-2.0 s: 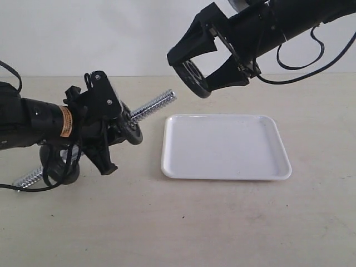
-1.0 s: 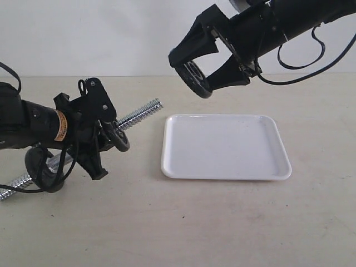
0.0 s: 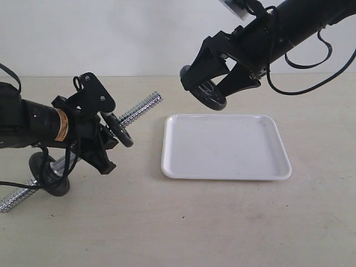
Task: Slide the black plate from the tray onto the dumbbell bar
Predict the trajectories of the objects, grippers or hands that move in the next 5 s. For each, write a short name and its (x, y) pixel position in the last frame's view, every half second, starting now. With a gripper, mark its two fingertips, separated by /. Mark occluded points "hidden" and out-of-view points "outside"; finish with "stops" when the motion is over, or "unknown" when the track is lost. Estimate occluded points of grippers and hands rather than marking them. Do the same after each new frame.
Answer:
black weight plate: (204, 88) (204, 88) (205, 88) (210, 90) (223, 91) (238, 91) (225, 105) (214, 112) (206, 109) (194, 105) (193, 105)
chrome dumbbell bar with plates: (82, 152) (93, 162) (99, 163) (104, 162) (108, 162) (110, 163) (111, 163) (111, 161) (110, 158) (107, 155) (105, 154)
robot's left gripper: (108, 133)/(116, 143) (122, 143)/(129, 151) (127, 145)/(134, 154) (135, 145)/(142, 154) (141, 147)/(146, 158) (142, 148)/(147, 159) (142, 148)/(147, 160) (142, 146)/(146, 157) (139, 142)/(143, 153) (136, 138)/(140, 150) (135, 137)/(139, 148)
robot's right gripper: (185, 84)/(212, 94) (185, 85)/(212, 94) (188, 88)/(215, 94) (190, 88)/(218, 93) (199, 88)/(228, 92) (223, 85)/(245, 102) (213, 94)/(231, 115) (200, 102)/(221, 124) (199, 92)/(220, 117) (177, 92)/(200, 117) (176, 92)/(201, 117)

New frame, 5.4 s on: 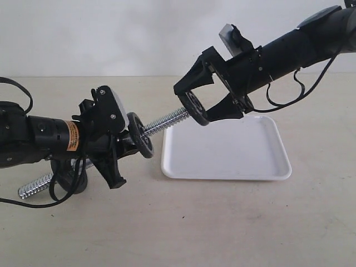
black weight plate: (192, 106) (189, 110) (188, 113) (195, 110) (196, 109) (197, 110) (200, 112) stops
chrome dumbbell bar with plates: (105, 154) (103, 154) (103, 154) (103, 155) (103, 155) (102, 154) (100, 149) (79, 163) (81, 163) (76, 162) (69, 158)
robot's left gripper: (133, 137)/(138, 148) (132, 138)/(137, 149) (132, 139)/(137, 150) (132, 140)/(137, 151) (132, 140)/(137, 151) (130, 139)/(135, 150) (127, 133)/(134, 143) (106, 142)/(115, 148) (102, 141)/(113, 145) (94, 141)/(105, 143) (84, 131)/(95, 131)
robot's right gripper: (176, 92)/(201, 117) (171, 100)/(197, 123) (171, 100)/(197, 124) (176, 99)/(201, 122) (179, 96)/(204, 119) (180, 97)/(205, 120) (183, 104)/(206, 119) (185, 109)/(207, 119) stops

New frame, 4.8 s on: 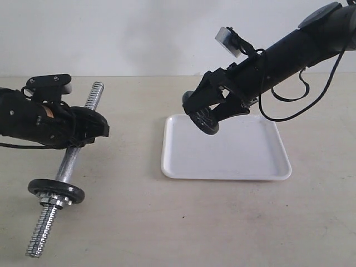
black weight plate: (201, 113) (201, 113) (201, 113) (200, 112) (197, 109) (194, 103) (188, 93) (186, 90) (185, 91) (182, 94) (179, 97)
chrome dumbbell bar with plates: (71, 160) (66, 156) (62, 149) (61, 137) (72, 129) (82, 123) (89, 123) (98, 123) (104, 123) (103, 124) (102, 125)
robot's left gripper: (83, 139)/(95, 139) (82, 130)/(93, 132) (80, 128)/(91, 133) (84, 118)/(91, 127) (102, 106)/(107, 117) (103, 107)/(108, 117) (107, 108)/(111, 120) (128, 109)/(131, 121) (128, 109)/(131, 121) (124, 110)/(128, 121) (125, 112)/(129, 123)
robot's right gripper: (185, 110)/(207, 119) (185, 110)/(207, 119) (185, 110)/(207, 119) (185, 110)/(207, 119) (185, 110)/(207, 119) (174, 86)/(194, 104) (172, 79)/(192, 100) (172, 79)/(192, 101) (170, 75)/(191, 102) (161, 76)/(185, 104) (162, 79)/(185, 106)

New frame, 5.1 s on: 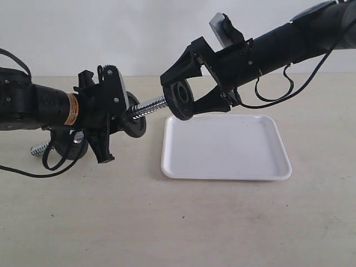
black weight plate: (178, 97) (173, 100) (168, 103) (165, 105) (164, 106) (159, 106) (146, 110) (112, 117) (93, 104) (111, 101) (130, 100)
chrome dumbbell bar with plates: (101, 126) (104, 124) (106, 123) (110, 122) (112, 122) (116, 120) (111, 127) (79, 154) (77, 152) (102, 147) (121, 145)
robot's left gripper: (126, 112)/(129, 124) (127, 113)/(130, 125) (127, 112)/(130, 123) (135, 108)/(138, 120) (136, 108)/(139, 121) (140, 107)/(143, 120) (136, 109)/(139, 120) (105, 122)/(113, 130) (76, 136)/(90, 136) (100, 118)/(112, 116) (133, 117)/(145, 116)
robot's right gripper: (162, 80)/(186, 107) (162, 83)/(187, 109) (156, 86)/(182, 112) (146, 91)/(174, 116) (146, 93)/(173, 115) (143, 90)/(173, 115) (189, 20)/(209, 47) outside outside outside outside/(248, 7)

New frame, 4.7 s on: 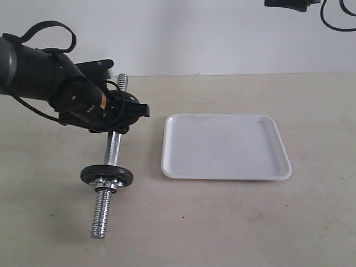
black weight plate: (121, 102) (136, 98) (142, 103) (146, 109) (148, 111) (148, 111) (160, 110) (161, 109) (183, 106) (192, 105) (188, 103)
chrome dumbbell bar with plates: (112, 147) (128, 143) (133, 145) (136, 147) (138, 147) (137, 147) (146, 144) (147, 144) (167, 137) (176, 134) (171, 133)
white rectangular tray: (225, 147) (225, 147) (225, 147) (225, 147) (225, 147) (225, 147) (231, 149) (233, 149) (250, 154) (257, 156) (256, 156)
robot's left gripper: (114, 124)/(126, 123) (133, 117)/(145, 116) (138, 122)/(149, 122) (144, 128)/(155, 127) (144, 128)/(155, 127) (143, 127)/(155, 127) (155, 127)/(165, 126) (156, 126)/(167, 125) (182, 89)/(206, 84) (187, 83)/(212, 78) (188, 64)/(214, 60)
robot's right gripper: outside/(266, 2) outside/(242, 8) outside/(242, 8) outside/(242, 8) outside/(242, 8) outside/(242, 8) outside/(242, 8) outside/(242, 9) outside/(242, 10) outside/(242, 10) outside/(245, 17)

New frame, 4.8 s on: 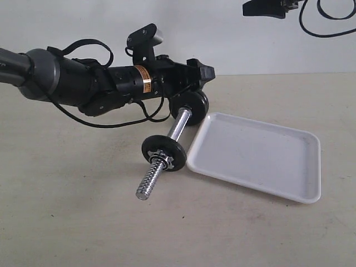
black weight plate: (191, 105) (183, 102) (179, 101) (175, 100) (172, 100) (170, 99) stops
chrome dumbbell bar with plates: (175, 134) (166, 132) (161, 131) (156, 129) (153, 129) (152, 128) stops
robot's left gripper: (189, 81)/(214, 76) outside outside stops
robot's right gripper: outside/(243, 11) outside/(251, 5) outside stops

